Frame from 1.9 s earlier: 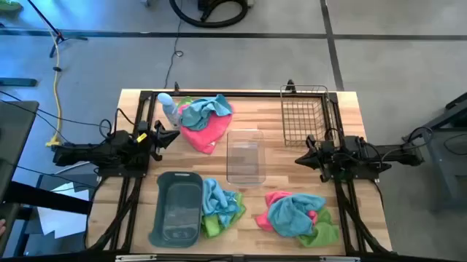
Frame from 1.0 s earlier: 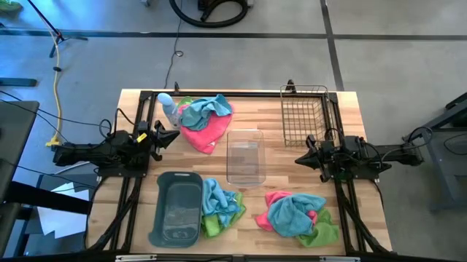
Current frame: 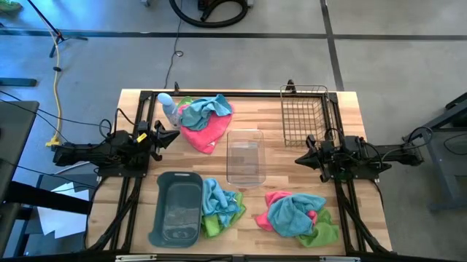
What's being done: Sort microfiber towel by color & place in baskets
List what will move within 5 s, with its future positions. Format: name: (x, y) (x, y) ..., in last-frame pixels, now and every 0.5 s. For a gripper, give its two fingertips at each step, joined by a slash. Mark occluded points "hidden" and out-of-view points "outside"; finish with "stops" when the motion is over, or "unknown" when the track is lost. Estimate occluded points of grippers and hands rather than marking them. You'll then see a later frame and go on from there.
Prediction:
robot's right gripper: (296, 162)/(296, 162) (296, 162)/(296, 162) (296, 162)/(296, 162) (296, 162)/(296, 162) (296, 162)/(296, 162) (296, 162)/(296, 162) (296, 162)/(296, 162) (299, 158)/(299, 158) (310, 135)/(310, 135) (307, 123)/(307, 123) (269, 117)/(269, 113)

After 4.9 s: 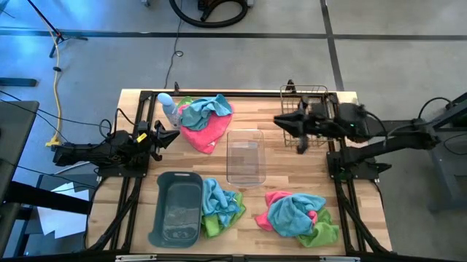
blue microfiber towel: (294, 214) (294, 214) (294, 214) (294, 214) (294, 214) (290, 209) (285, 203) (270, 181) (249, 148) (247, 136) (248, 124)
robot's right gripper: (272, 119)/(273, 116) (266, 128)/(270, 120) (296, 184)/(301, 176) (292, 194)/(298, 187) (289, 202)/(295, 195) (292, 205)/(296, 200) (293, 202)/(293, 202) (284, 181)/(284, 181) (258, 135)/(258, 135) (254, 119)/(254, 119) (255, 119)/(255, 119)

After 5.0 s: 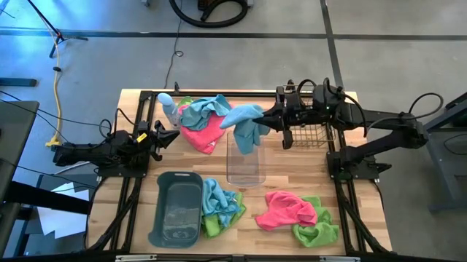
blue microfiber towel: (246, 125) (279, 109) (294, 107) (297, 115) (300, 123) stops
robot's right gripper: (254, 119)/(254, 119) (286, 105)/(286, 105) (312, 84)/(312, 84) (307, 103)/(307, 103) (308, 118)/(308, 118) (305, 118)/(305, 118) (302, 119)/(306, 119) (299, 115)/(308, 114) (295, 96)/(304, 94) (286, 103)/(294, 99) (280, 124)/(282, 118)

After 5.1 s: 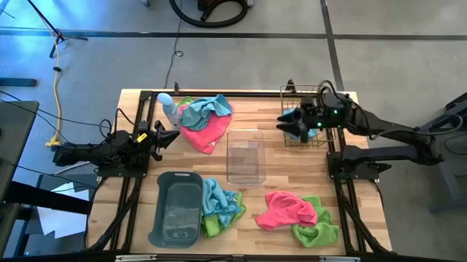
robot's left gripper: (180, 133)/(180, 133) (180, 133)/(180, 133) (177, 130)/(177, 130) (175, 116)/(175, 117) (206, 110)/(207, 118) (210, 120)/(212, 127) (204, 109)/(210, 116) (200, 101)/(208, 109) (200, 105)/(207, 112) (200, 106)/(206, 111) (204, 100)/(204, 100)
robot's right gripper: (276, 127)/(277, 121) (267, 136)/(265, 127) (268, 128)/(266, 120) (268, 130)/(266, 121) (272, 135)/(269, 124) (272, 132)/(269, 121) stops

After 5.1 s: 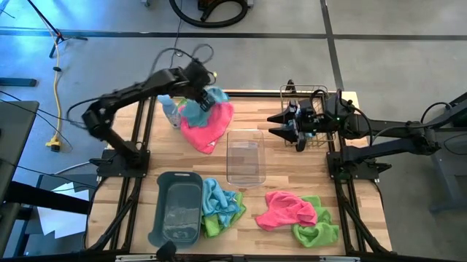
teal microfiber towel: (202, 106) (213, 98) (234, 111) (230, 110) (227, 107) (225, 106) (226, 108) (233, 108) (261, 104) (277, 107) (289, 113)
robot's left gripper: (205, 95)/(206, 95) (215, 89)/(215, 89) (224, 87)/(224, 87) (225, 91)/(225, 91) (222, 87)/(222, 87) (222, 84)/(222, 84) (228, 85)/(228, 85) (227, 84)/(228, 89) (213, 89)/(216, 98) (212, 98)/(214, 106) (210, 97)/(212, 104)
robot's right gripper: (269, 130)/(268, 120) (272, 116)/(271, 105) (256, 115)/(256, 102) (238, 111)/(241, 99) (232, 106)/(238, 90) (223, 111)/(227, 95) (224, 107)/(225, 103) (230, 104)/(230, 104) (264, 96)/(265, 96) (295, 104)/(296, 104) (306, 89)/(306, 89)

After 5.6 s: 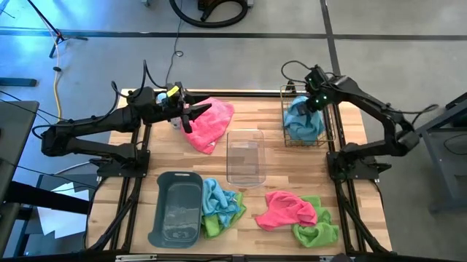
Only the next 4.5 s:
robot's left gripper: (210, 97)/(212, 104) (209, 94)/(211, 101) (208, 92)/(210, 99) (209, 92)/(210, 99) (209, 92)/(210, 99) (209, 93)/(210, 100) (210, 99)/(210, 106) (211, 103)/(211, 111) (219, 139)/(218, 151) (214, 169)/(216, 181)
robot's right gripper: (309, 109)/(309, 109) (304, 118)/(304, 118) (299, 119)/(303, 117) (301, 120)/(310, 116) (301, 111)/(311, 107) (275, 114)/(278, 110) (264, 117)/(262, 106) (263, 116)/(262, 104) (263, 116)/(262, 104) (262, 122)/(262, 111)

